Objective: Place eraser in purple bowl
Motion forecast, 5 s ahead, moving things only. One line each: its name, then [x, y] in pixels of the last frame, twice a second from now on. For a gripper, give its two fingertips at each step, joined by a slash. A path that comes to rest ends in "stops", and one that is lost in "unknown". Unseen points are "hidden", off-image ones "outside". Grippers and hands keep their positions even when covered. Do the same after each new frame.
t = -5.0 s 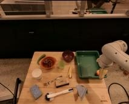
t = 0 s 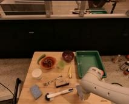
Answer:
robot's right gripper: [86, 96]/[80, 80] [84, 97]/[78, 81] [82, 97]/[77, 80] [81, 96]/[75, 79] [77, 95]/[71, 78] [74, 92]/[67, 76] [71, 91]/[65, 75] [67, 87]/[62, 72] [62, 86]/[57, 72] [61, 86]/[56, 73] [63, 87]/[58, 73]

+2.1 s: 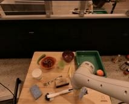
rectangular eraser with black felt: [62, 83] [62, 83] [62, 83] [62, 83] [62, 83] [62, 83] [62, 83] [63, 81] [64, 80] [64, 79] [65, 77]
robot's right gripper: [76, 94]/[70, 77] [74, 92]/[67, 76] [70, 89]/[64, 74] [66, 87]/[61, 72] [62, 86]/[56, 72] [62, 87]/[56, 73] [63, 87]/[58, 73] [64, 87]/[59, 74] [64, 85]/[61, 77] [64, 81]/[63, 79] [64, 81]/[63, 78]

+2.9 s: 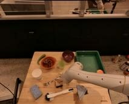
rectangular eraser with black felt: [62, 83] [63, 82] [63, 80] [64, 79] [65, 77] [65, 76] [66, 75] [67, 73] [67, 72] [68, 70] [69, 69]
robot's right gripper: [63, 87]/[58, 73] [64, 87]/[59, 73] [64, 86]/[60, 76] [64, 82]/[62, 79] [64, 81]/[63, 79] [65, 80]/[63, 76] [66, 80]/[63, 74] [67, 79]/[63, 70] [67, 74]/[65, 68] [67, 69]/[66, 67] [67, 66]/[67, 65]

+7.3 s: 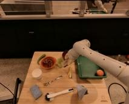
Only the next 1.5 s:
rectangular eraser with black felt: [68, 63] [68, 62] [68, 59] [68, 57]
robot's right gripper: [66, 59]/[66, 58] [67, 59]/[66, 58] [67, 56]/[67, 55] [68, 52]/[67, 51]

